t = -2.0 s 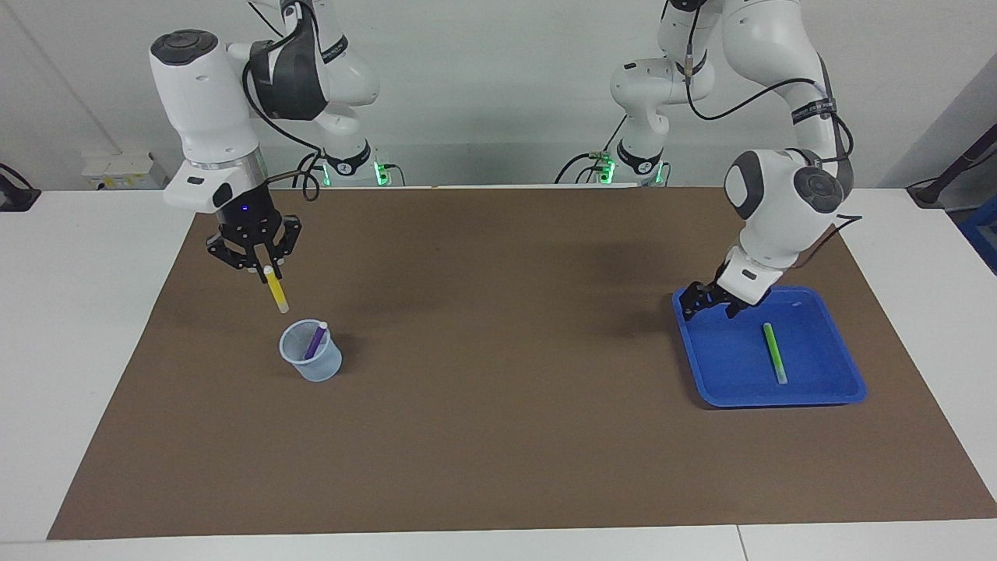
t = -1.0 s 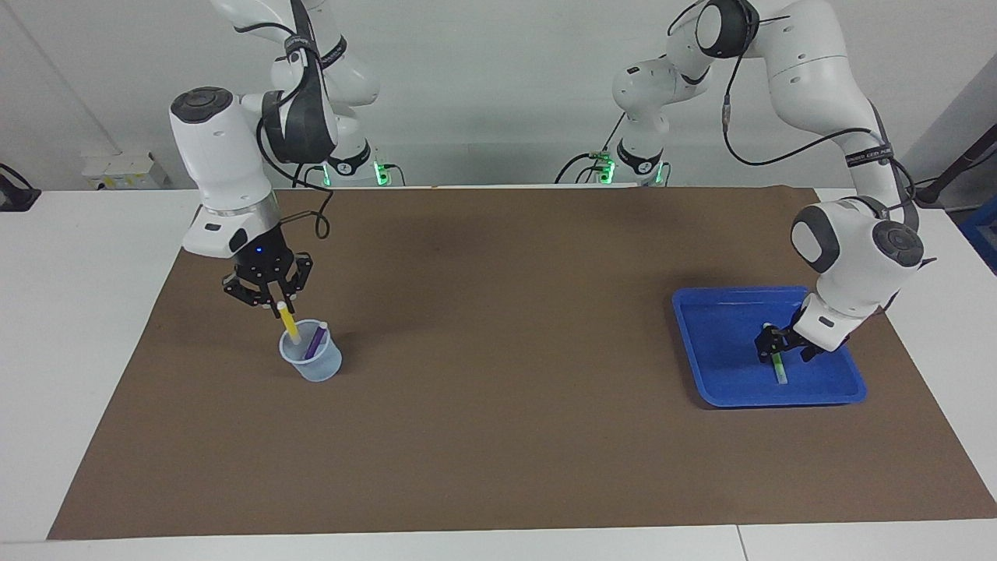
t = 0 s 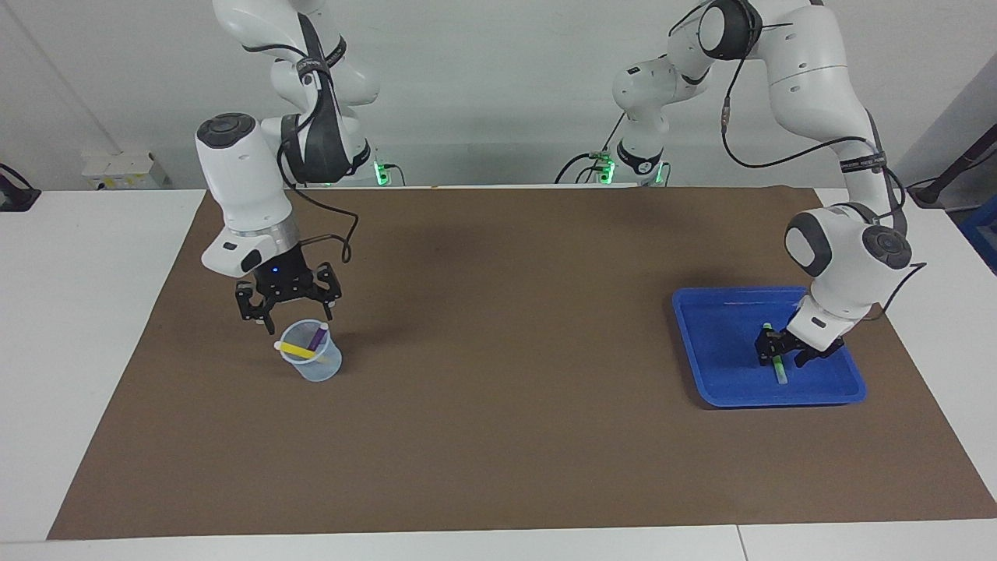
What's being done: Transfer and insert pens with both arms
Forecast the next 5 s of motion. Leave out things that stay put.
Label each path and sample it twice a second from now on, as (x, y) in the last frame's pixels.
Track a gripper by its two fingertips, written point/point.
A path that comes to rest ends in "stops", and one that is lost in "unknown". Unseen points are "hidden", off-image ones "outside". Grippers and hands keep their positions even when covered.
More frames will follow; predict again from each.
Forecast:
green pen: (774, 354) (774, 354) (773, 354) (774, 353) (772, 350) (750, 336) (714, 315) (649, 291) (606, 285) (576, 282) (542, 279)
robot's left gripper: (765, 364)/(798, 365) (763, 363)/(794, 364) (772, 365)/(782, 366) (774, 365)/(782, 365) (766, 361)/(774, 361) (743, 347)/(750, 347) (707, 314)/(713, 312) (655, 305)/(659, 301) (605, 301)/(608, 295) (581, 296)/(583, 290) (548, 292)/(549, 285)
robot's right gripper: (275, 331)/(326, 318) (299, 327)/(351, 316) (381, 307)/(431, 296) (408, 303)/(454, 292) (451, 296)/(493, 288) (491, 283)/(530, 277) (492, 284)/(531, 278) (490, 282)/(529, 276) (492, 277)/(529, 272) (499, 272)/(533, 269) (509, 267)/(541, 265)

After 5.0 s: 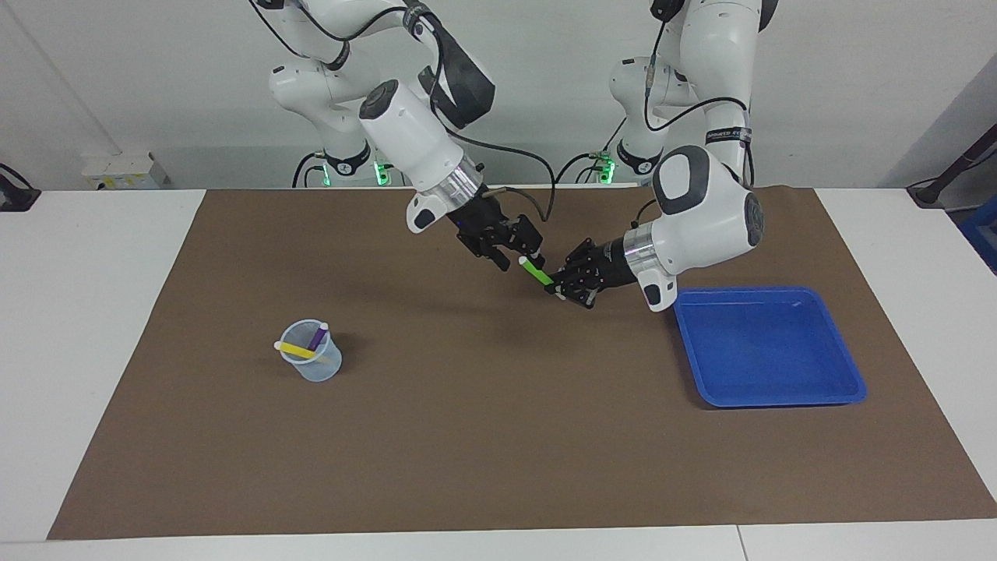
green pen: (542, 279) (542, 279) (542, 279) (541, 279) (483, 292) (348, 310) (316, 312) (279, 304) (281, 303) (286, 309) (293, 313)
robot's left gripper: (549, 292)/(550, 285) (548, 292)/(549, 285) (549, 293)/(550, 285) (552, 301)/(554, 272) (583, 308)/(592, 271) (614, 314)/(632, 283) (626, 313)/(649, 285) (640, 313)/(664, 286) (650, 313)/(676, 287) (656, 312)/(684, 289) (663, 313)/(695, 291)
robot's right gripper: (508, 267)/(540, 265) (521, 266)/(540, 265) (526, 267)/(533, 267) (521, 271)/(529, 270) (473, 281)/(482, 280) (337, 295)/(347, 292) (297, 295)/(307, 292) (271, 292)/(281, 288) (272, 291)/(282, 288) (279, 298)/(289, 295) (285, 301)/(295, 298)

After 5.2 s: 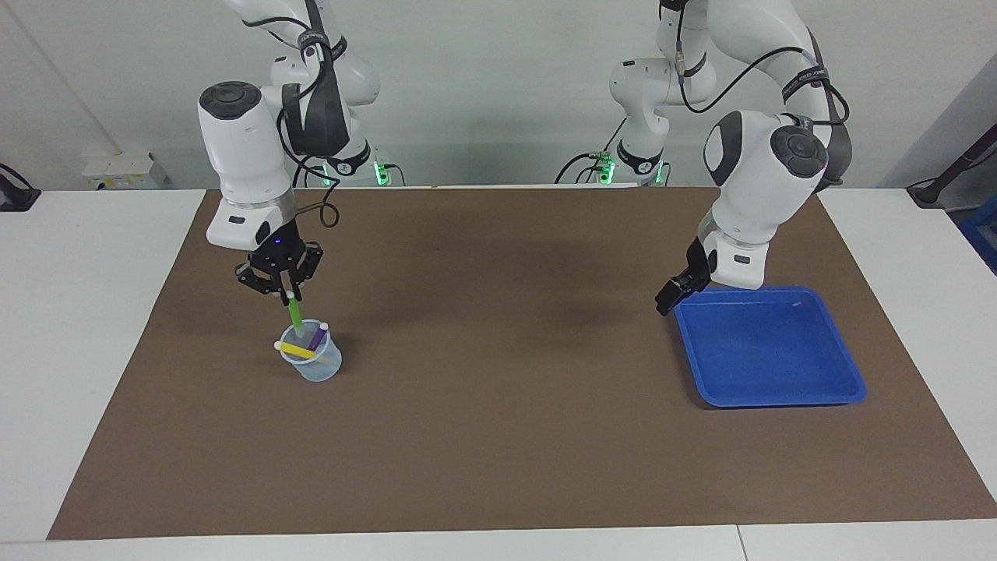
green pen: (296, 315) (303, 321) (320, 339) stops
robot's left gripper: (664, 313)/(696, 291) (672, 311)/(708, 293) (698, 309)/(741, 301) (730, 290)/(778, 289) (748, 255)/(801, 256) (750, 232)/(805, 235) stops
robot's right gripper: (288, 302)/(297, 299) (295, 306)/(304, 303) (277, 311)/(320, 295) (272, 311)/(323, 293) (263, 311)/(316, 293) (260, 292)/(316, 276) (253, 261)/(310, 252) (254, 239)/(311, 232) (245, 226)/(302, 220) (235, 210)/(293, 206) (237, 204)/(295, 200)

